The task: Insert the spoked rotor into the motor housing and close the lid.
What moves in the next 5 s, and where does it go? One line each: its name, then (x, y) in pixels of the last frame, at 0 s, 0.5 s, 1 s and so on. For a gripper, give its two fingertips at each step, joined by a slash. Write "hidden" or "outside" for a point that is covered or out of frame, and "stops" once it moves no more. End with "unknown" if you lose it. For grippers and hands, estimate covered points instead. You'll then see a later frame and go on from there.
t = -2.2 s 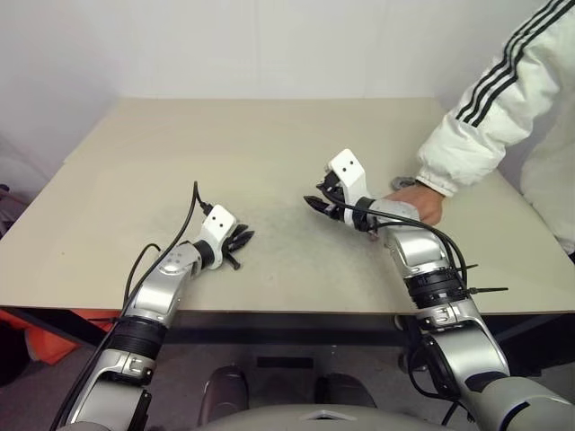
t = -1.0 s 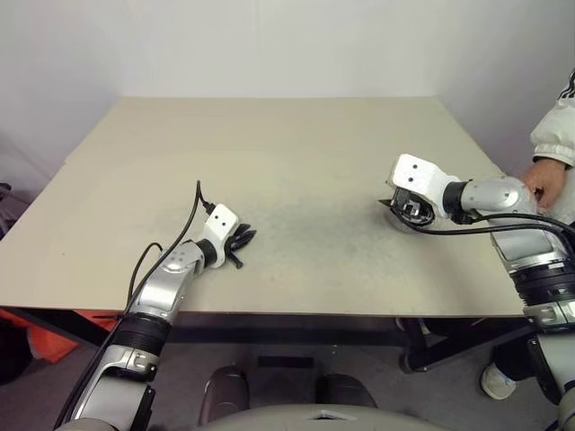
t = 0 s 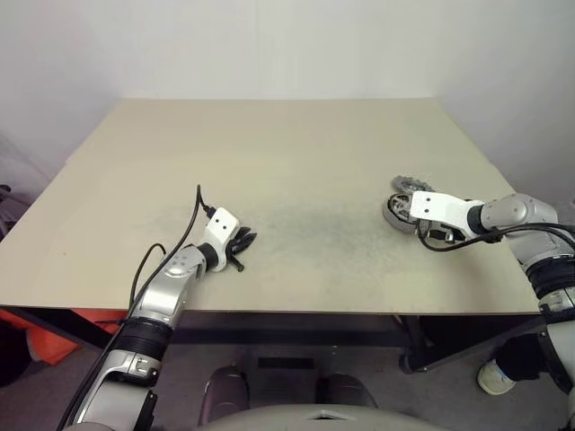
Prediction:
round silver motor housing with spoked rotor: (405, 213) (403, 212) (401, 213) (394, 209) (376, 202) (335, 208) (311, 217) (297, 221) (281, 225) (275, 236) (267, 248)
round gray motor lid: (412, 187) (412, 186) (416, 189) (408, 189) (391, 188) (361, 201) hidden hidden (316, 235) (311, 236) (304, 236)
left gripper: (257, 233)/(251, 228) (256, 233)/(250, 228) (256, 234)/(249, 228) (254, 235)/(248, 229) (253, 235)/(247, 230) (252, 234)/(246, 229) (244, 234)/(239, 230) (243, 233)/(238, 229) (244, 231)/(239, 226) (243, 234)/(238, 230) (241, 240)/(237, 235)
right gripper: (402, 220)/(406, 199) (397, 218)/(402, 198) (391, 215)/(397, 199) (384, 212)/(389, 198) (366, 211)/(371, 195) (324, 213)/(335, 203) (294, 218)/(302, 212) (286, 212)/(293, 211) (285, 204)/(294, 207) (292, 222)/(300, 225) (300, 241)/(307, 243)

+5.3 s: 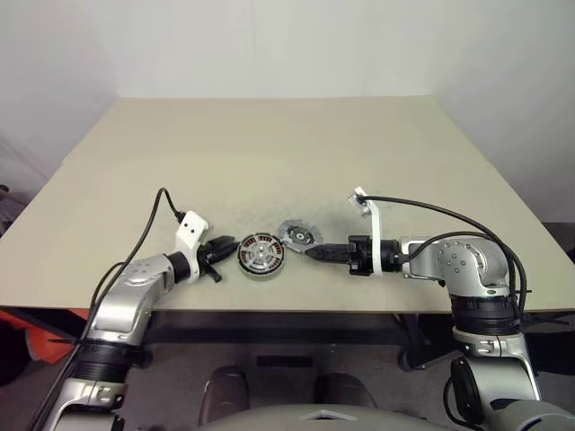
round silver motor housing with spoked rotor: (261, 255) (267, 261) (268, 261) (277, 248) (275, 240) stops
round gray motor lid: (300, 236) (298, 234) (295, 233) (302, 222) (310, 226) (312, 229) stops
left gripper: (239, 243)/(235, 238) (249, 276)/(245, 269) (258, 302)/(254, 295) (273, 278)/(268, 271) (261, 259)/(257, 254) (254, 255)/(249, 250) (249, 253)/(243, 248) (244, 251)/(239, 247) (244, 253)/(239, 249) stops
right gripper: (305, 252)/(311, 253) (303, 243)/(310, 245) (302, 236)/(309, 239) (305, 234)/(311, 237) (302, 233)/(309, 236) (303, 235)/(312, 242) (307, 239)/(316, 249) (310, 233)/(321, 249) (314, 236)/(326, 251) (318, 238)/(331, 253) (318, 239)/(331, 252)

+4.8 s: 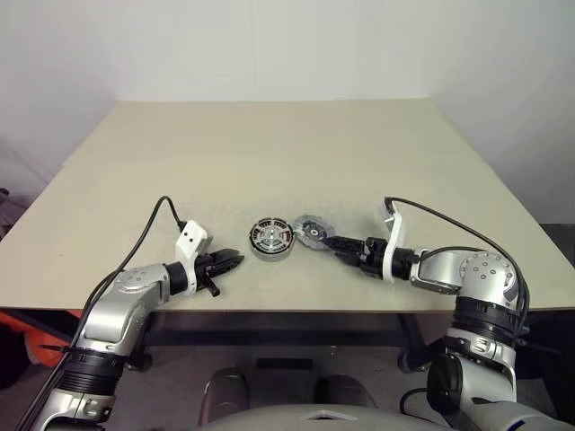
round gray motor lid: (314, 233) (312, 226) (311, 218) (311, 216) (316, 233) (313, 232) (311, 229) (310, 220) (303, 210) (294, 214) (285, 217)
left gripper: (244, 257)/(240, 251) (242, 257)/(237, 252) (239, 257)/(234, 252) (237, 256)/(232, 252) (236, 256)/(231, 251) (237, 258)/(231, 253) (234, 257)/(229, 252) (231, 257)/(226, 252) stops
right gripper: (320, 240)/(334, 254) (310, 227)/(323, 240) (299, 208)/(310, 220) (291, 192)/(301, 205) (304, 201)/(314, 213) (322, 233)/(333, 250) (311, 221)/(322, 242) (291, 201)/(302, 223) (277, 204)/(287, 216) (266, 210)/(280, 216) (256, 215)/(273, 216)

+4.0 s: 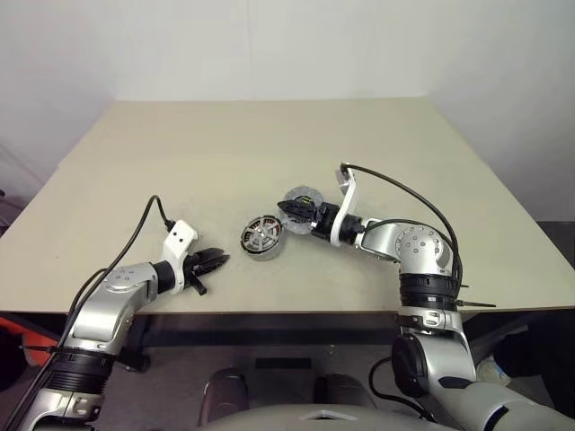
round gray motor lid: (303, 210) (294, 214) (285, 217) (276, 222) (270, 233) stops
right gripper: (277, 204)/(287, 216) (266, 210)/(280, 216) (256, 215)/(273, 216) (249, 220)/(270, 213) (259, 220)/(280, 201) (258, 232)/(277, 207) (249, 248)/(265, 221) (251, 243)/(265, 220) stops

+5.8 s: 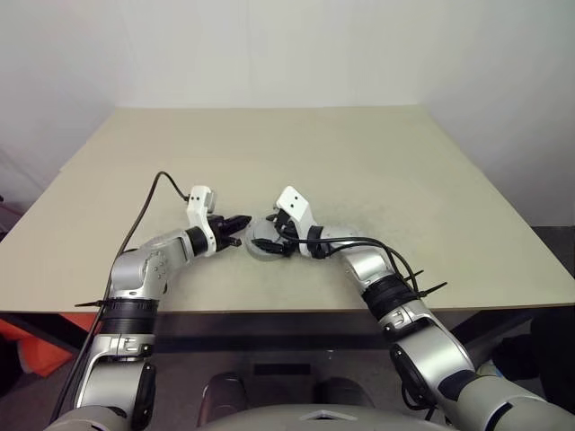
round silver motor housing with spoked rotor: (267, 240) (271, 240) (270, 240) (270, 241) (266, 240) (261, 240) (261, 237) (258, 188) (249, 184) (248, 184) (244, 194)
round gray motor lid: (267, 235) (271, 235) (270, 235) (270, 235) (265, 235) (260, 234) (260, 233) (257, 181) (249, 178) (248, 179) (244, 190)
left gripper: (252, 217)/(245, 220) (253, 230)/(248, 232) (254, 235)/(248, 236) (255, 234)/(249, 236) (250, 234)/(244, 235) (245, 233)/(239, 234) (239, 225)/(234, 228) (226, 204)/(217, 215) (237, 182)/(235, 208) (248, 167)/(244, 194) (245, 175)/(241, 200)
right gripper: (251, 241)/(266, 218) (258, 241)/(276, 216) (282, 226)/(301, 214) (292, 233)/(309, 245) (278, 231)/(294, 245) (263, 229)/(279, 244) (263, 224)/(276, 242) (266, 174)/(272, 197) (255, 171)/(265, 194) (252, 173)/(264, 195) (261, 162)/(274, 185)

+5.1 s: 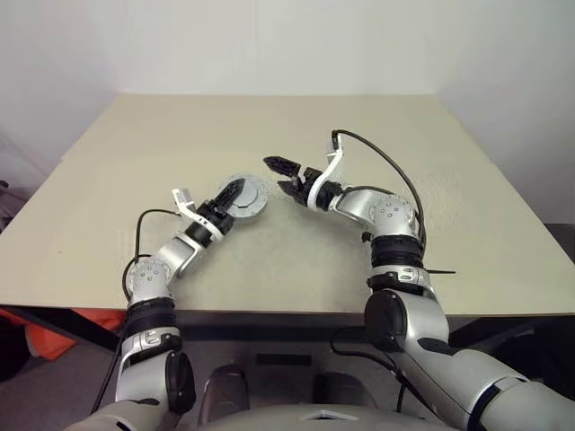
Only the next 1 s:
round silver motor housing with spoked rotor: (243, 197) (204, 207) (177, 215)
round gray motor lid: (243, 193) (203, 203) (176, 210)
left gripper: (244, 178)/(240, 202) (202, 182)/(201, 210) (160, 189)/(162, 218)
right gripper: (263, 159)/(277, 182) (270, 168)/(285, 190) (273, 177)/(289, 197)

